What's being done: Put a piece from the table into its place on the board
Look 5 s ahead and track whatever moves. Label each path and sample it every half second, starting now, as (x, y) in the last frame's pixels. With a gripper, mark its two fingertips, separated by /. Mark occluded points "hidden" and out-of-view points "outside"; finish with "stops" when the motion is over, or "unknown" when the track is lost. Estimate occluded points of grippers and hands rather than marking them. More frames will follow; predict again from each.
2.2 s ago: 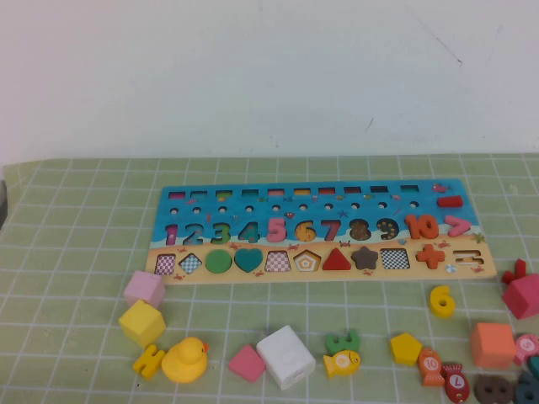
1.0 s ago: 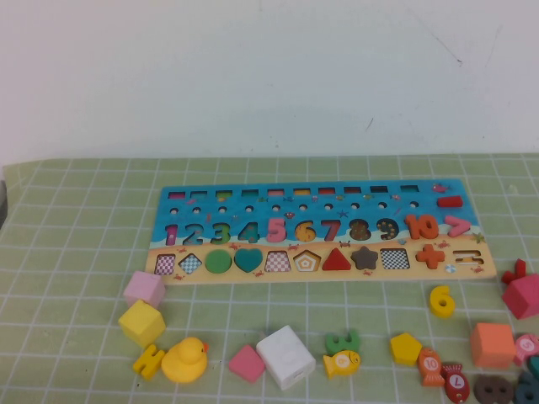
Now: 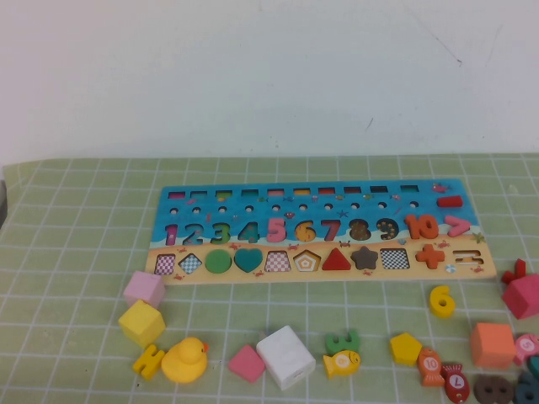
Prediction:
yellow number 6 piece: (442, 301) (442, 301) (442, 301) (442, 301) (442, 301) (442, 301) (442, 301) (442, 301) (415, 270) (381, 231) (313, 218)
robot's right gripper: outside outside outside outside outside outside (448, 265)/(481, 262) (421, 285)/(452, 281) (426, 299)/(448, 297) (385, 242)/(406, 240) (294, 217)/(312, 216)

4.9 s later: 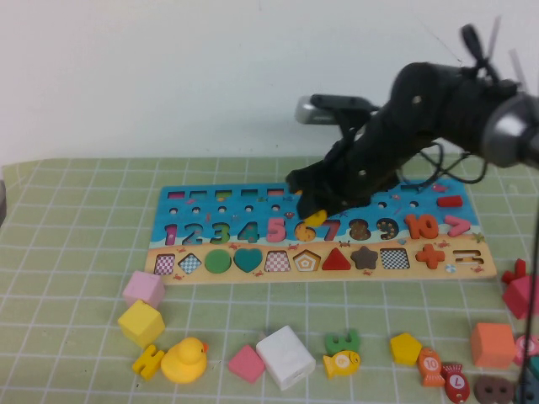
yellow number 6 piece: (315, 216) (305, 225) (304, 232) (306, 231) (319, 225) (318, 230) (313, 228) stops
robot's right gripper: (304, 209)/(322, 208) (292, 221)/(310, 219) (293, 230)/(311, 227) (294, 230)/(313, 228) (305, 222)/(324, 219) (305, 229)/(324, 227) (301, 225)/(320, 223) (294, 230)/(313, 227) (298, 231)/(317, 227) (300, 230)/(319, 225) (303, 220)/(322, 216)

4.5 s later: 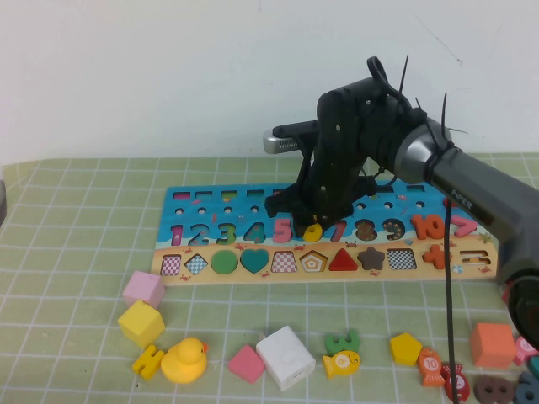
robot's right gripper: (300, 230)/(319, 225) (303, 220)/(322, 216) (301, 230)/(320, 225) (301, 231)/(320, 226) (292, 229)/(322, 222) (294, 188)/(297, 188) (304, 121)/(304, 121) outside outside outside outside

